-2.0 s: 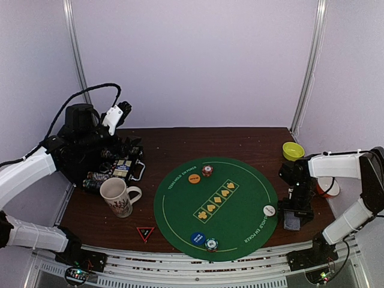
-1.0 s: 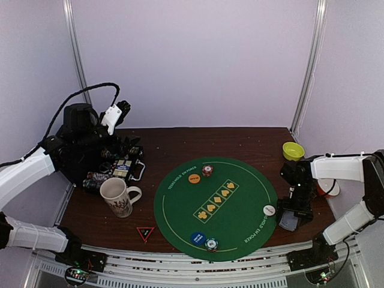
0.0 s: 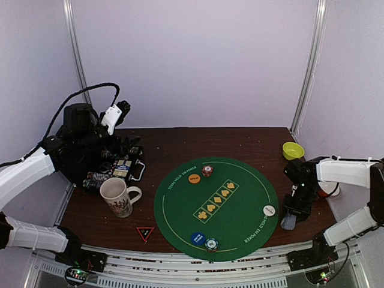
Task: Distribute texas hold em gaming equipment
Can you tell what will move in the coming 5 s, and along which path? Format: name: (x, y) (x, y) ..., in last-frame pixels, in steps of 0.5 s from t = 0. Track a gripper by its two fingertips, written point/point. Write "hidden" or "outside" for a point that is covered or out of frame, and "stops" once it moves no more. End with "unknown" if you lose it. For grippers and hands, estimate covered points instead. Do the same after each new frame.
blue-backed card deck: (290, 220) (269, 192) (237, 183) (224, 180) (220, 179) (215, 177) (213, 178) (214, 180) (213, 180) stops
left gripper: (140, 138)/(127, 137) (143, 137)/(131, 135) (160, 133)/(155, 131) (178, 141)/(175, 138) (187, 149)/(184, 145) (196, 157)/(193, 152) (198, 163)/(197, 158) (197, 168)/(197, 164) (196, 168)/(196, 164) (195, 168)/(194, 163) (194, 171)/(195, 166)
right gripper: (283, 217)/(298, 221) (262, 192)/(276, 191) (231, 186)/(243, 181) (218, 185)/(230, 178) (214, 183)/(225, 177) (210, 182)/(220, 176) (208, 184)/(219, 177) (208, 187)/(220, 180) (208, 187)/(219, 180) (205, 186)/(216, 178) (204, 184)/(216, 176)

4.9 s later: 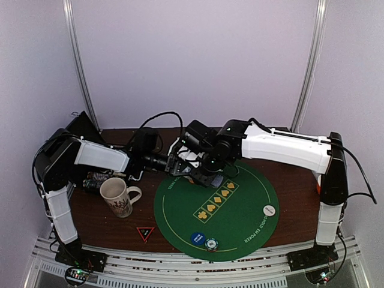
blue-backed card deck: (211, 178) (210, 177) (209, 175) (206, 168) (203, 157) (202, 147) (205, 146) (204, 152) (205, 162) (212, 176) (218, 189)
left gripper: (194, 172)/(195, 166) (197, 170)/(197, 166) (200, 169)/(199, 166) (201, 163)/(199, 161) (199, 153)/(198, 151) (198, 144)/(196, 142) (198, 143)/(197, 140) (200, 149)/(199, 146) (199, 155)/(198, 152) (197, 161)/(196, 158) (200, 179)/(197, 176)
right gripper: (203, 187)/(215, 178) (205, 172)/(217, 171) (207, 158)/(219, 165) (205, 152)/(215, 159) (199, 153)/(206, 155) (194, 154)/(199, 151) (193, 155)/(199, 151) (195, 158)/(200, 154) (200, 166)/(203, 162) (208, 181)/(211, 178) (215, 194)/(218, 190)

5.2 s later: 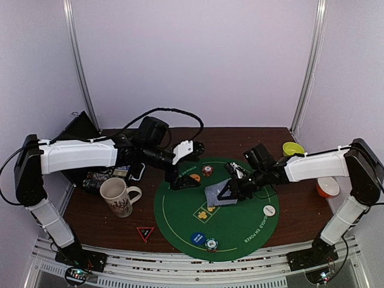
blue-backed card deck: (220, 193) (216, 195) (216, 200) (217, 201) (218, 201) (218, 202) (218, 201) (217, 200) (216, 199) (214, 198) (213, 198)
left gripper: (201, 185)/(198, 182) (206, 201)/(204, 196) (211, 210)/(210, 203) (214, 210)/(212, 203) (216, 209)/(214, 201) (217, 209)/(215, 202) (215, 211)/(213, 203) (209, 208)/(208, 202) (200, 203)/(201, 198) (191, 198)/(194, 195) (190, 198)/(194, 196)

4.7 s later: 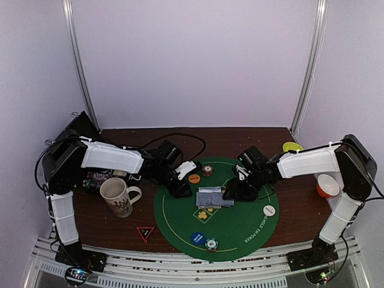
left gripper: (188, 196)/(192, 194) (191, 199)/(195, 197) (194, 202)/(199, 199) (191, 200)/(195, 197) (191, 200)/(195, 197) (191, 202)/(196, 199) (191, 193)/(196, 191) (197, 181)/(202, 178) (202, 185)/(208, 182) (203, 190)/(209, 187) (202, 190)/(208, 187)
right gripper: (224, 198)/(227, 192) (215, 196)/(220, 192) (208, 196)/(214, 193) (217, 190)/(221, 186) (222, 196)/(222, 187) (222, 205)/(219, 192) (216, 209)/(216, 199) (210, 215)/(213, 208) (208, 216)/(211, 209) stops

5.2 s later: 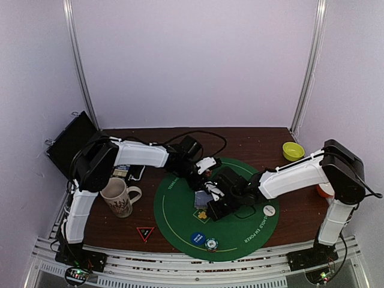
left gripper: (202, 190)/(208, 187) (201, 190)/(207, 187) (202, 189)/(208, 186) (192, 183)/(198, 179) (182, 176)/(188, 171) (179, 181)/(185, 177) (178, 181)/(184, 176) (178, 180)/(184, 175) (177, 179)/(183, 174) (179, 177)/(184, 173) (187, 175)/(191, 170)
right gripper: (206, 215)/(208, 208) (206, 215)/(208, 208) (203, 210)/(208, 204) (207, 207)/(212, 199) (211, 204)/(216, 193) (212, 205)/(217, 193) (213, 209)/(216, 192) (214, 209)/(215, 192) (212, 208)/(212, 190) (210, 205)/(209, 190) (212, 202)/(211, 187)

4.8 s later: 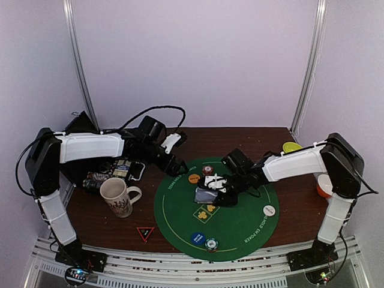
blue-backed card deck: (207, 195) (204, 188) (203, 187) (203, 187) (202, 186) (202, 185) (203, 183) (207, 181) (211, 180) (214, 179) (216, 179)
blue-backed playing card: hidden (203, 187) (202, 186) (200, 186) (199, 185) (199, 184) (201, 182) (196, 173) (186, 160) (176, 149) (174, 159)
left gripper: (183, 175)/(188, 170) (195, 175)/(197, 170) (194, 177)/(197, 173) (194, 180)/(197, 175) (193, 182)/(197, 178) (192, 180)/(195, 177) (193, 175)/(195, 173) (188, 166)/(189, 165) (178, 155)/(179, 153) (168, 144)/(170, 142) (167, 154)/(169, 152)
right gripper: (213, 204)/(212, 188) (211, 196)/(210, 182) (211, 196)/(210, 182) (211, 195)/(210, 182) (211, 195)/(210, 181) (211, 194)/(210, 181) (212, 192)/(211, 179) (214, 190)/(213, 177) (217, 189)/(216, 176) (220, 188)/(219, 174) (222, 189)/(221, 174)

